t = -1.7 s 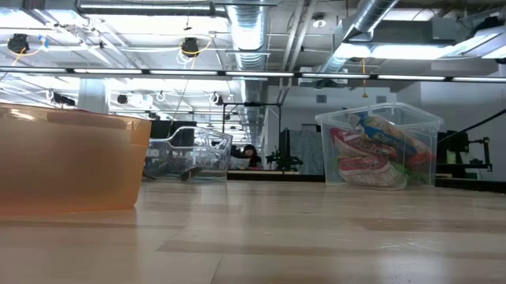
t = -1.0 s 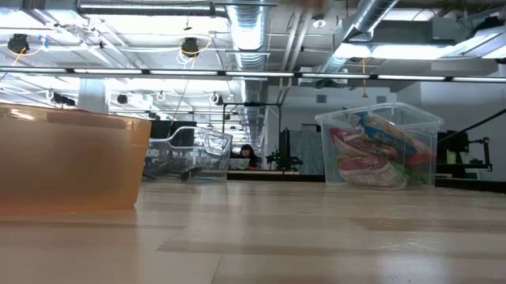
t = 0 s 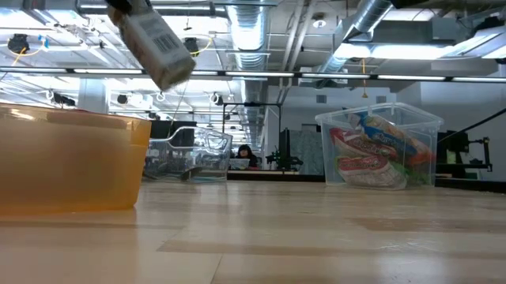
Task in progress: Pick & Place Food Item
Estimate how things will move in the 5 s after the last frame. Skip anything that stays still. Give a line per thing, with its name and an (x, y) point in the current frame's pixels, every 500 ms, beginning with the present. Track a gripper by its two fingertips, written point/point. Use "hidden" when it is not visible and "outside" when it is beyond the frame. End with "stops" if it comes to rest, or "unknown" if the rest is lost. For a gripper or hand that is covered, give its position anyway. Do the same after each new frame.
glass spice jar with white lid: (151, 39) (91, 38) (18, 42) (21, 66) (44, 95) (68, 119) (88, 125) (84, 133) (82, 136) stops
robot's left gripper: (155, 19)/(135, 11) (114, 28)/(92, 5) (44, 25)/outside (0, 60)/outside (57, 67)/(10, 40) (101, 87)/(67, 69) (118, 91)/(86, 76) (116, 103)/(83, 89) (123, 108)/(77, 93) (167, 30)/(135, 3) outside
robot's right gripper: outside/(394, 3) outside/(395, 4) outside outside outside outside outside outside/(420, 19) outside/(420, 17) outside/(420, 16) outside/(424, 22)

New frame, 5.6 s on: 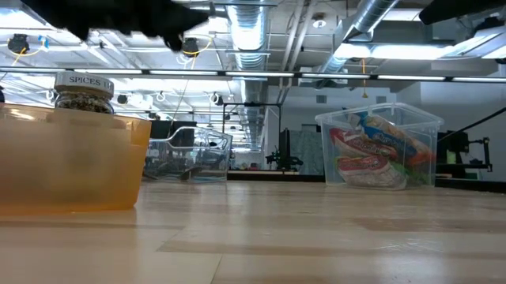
robot's left gripper: (207, 14)/(207, 14) (178, 37)/(178, 37) (128, 30)/(128, 30) (102, 39)/(102, 39) (98, 45)/(98, 45) (123, 54)/(123, 54) (132, 68)/(132, 68) (135, 78)/(135, 78) (135, 88)/(135, 88) stops
robot's right gripper: outside/(421, 18) outside/(416, 24) (373, 16)/(397, 42) (350, 21)/(379, 44) (357, 8)/(384, 38) outside/(374, 24) outside/(393, 16) (354, 18)/(358, 21) (310, 17)/(312, 18) outside (343, 58)/(343, 58)

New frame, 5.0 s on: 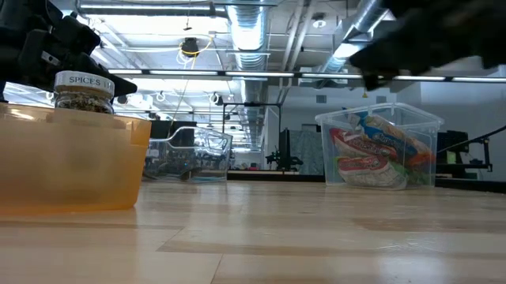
robot's right gripper: (343, 58)/(343, 58) (405, 73)/(405, 73) (387, 94)/(387, 94) (390, 90)/(390, 90) (397, 96)/(397, 96) (406, 78)/(406, 78) (405, 82)/(404, 82) stops

